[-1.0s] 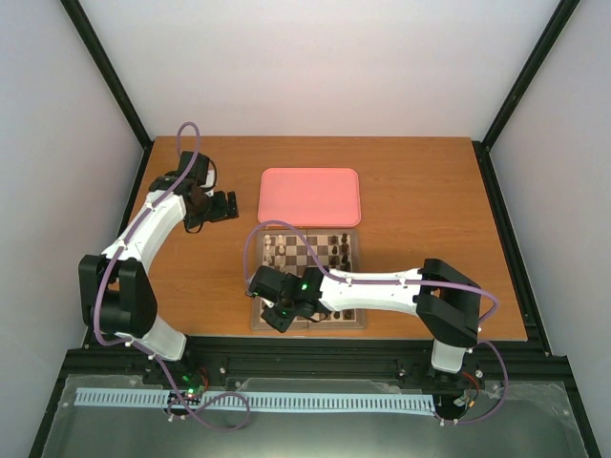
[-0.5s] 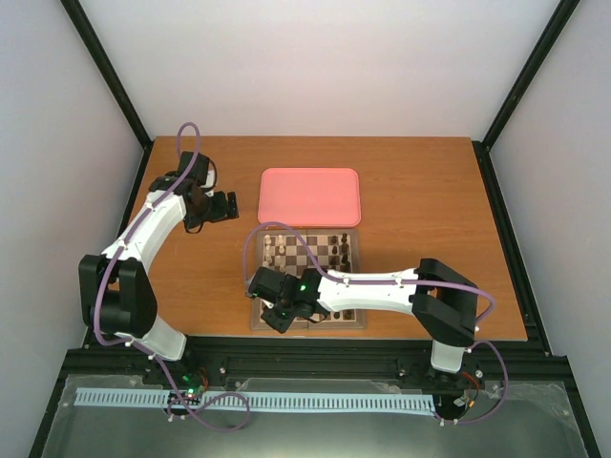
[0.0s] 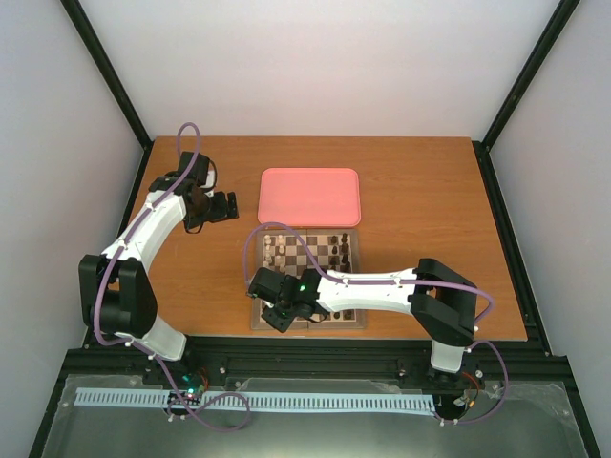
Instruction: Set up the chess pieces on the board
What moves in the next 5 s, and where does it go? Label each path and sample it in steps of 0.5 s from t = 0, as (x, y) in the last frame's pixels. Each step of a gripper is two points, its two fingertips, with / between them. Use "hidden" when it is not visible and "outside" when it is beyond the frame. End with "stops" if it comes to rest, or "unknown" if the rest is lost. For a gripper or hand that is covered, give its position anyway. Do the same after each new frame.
robot's right gripper: (271, 315)/(276, 308) (274, 314)/(279, 307) (276, 316)/(286, 302) (289, 268)/(297, 261) (291, 268)/(296, 265) (293, 280)/(298, 276) (287, 280)/(292, 277) stops

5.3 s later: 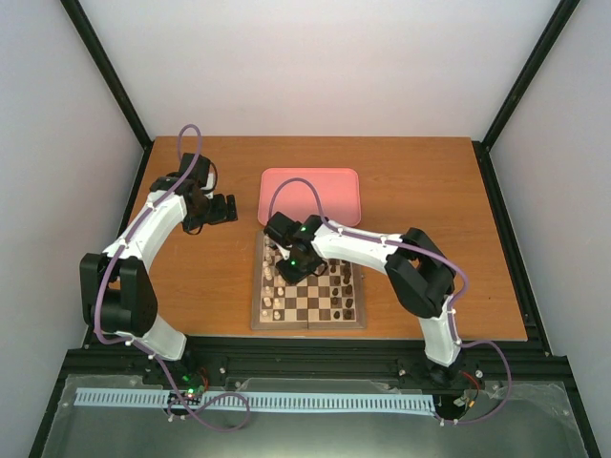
robot's left gripper: (203, 225)/(236, 216) (203, 225)/(236, 216) (204, 226)/(236, 217) (204, 226)/(236, 217) (204, 226)/(236, 217) (204, 226)/(236, 217) (204, 226)/(236, 218) (204, 226)/(236, 218) (204, 226)/(236, 218) (203, 221)/(236, 212) (198, 206)/(232, 197)
robot's right gripper: (291, 278)/(297, 275) (292, 286)/(298, 282) (287, 291)/(293, 287) (283, 290)/(289, 286) (292, 271)/(298, 268) (291, 264)/(297, 261) (289, 265)/(295, 262) (286, 268)/(292, 265) (285, 270)/(291, 267) (279, 258)/(309, 242) (283, 219)/(316, 205)

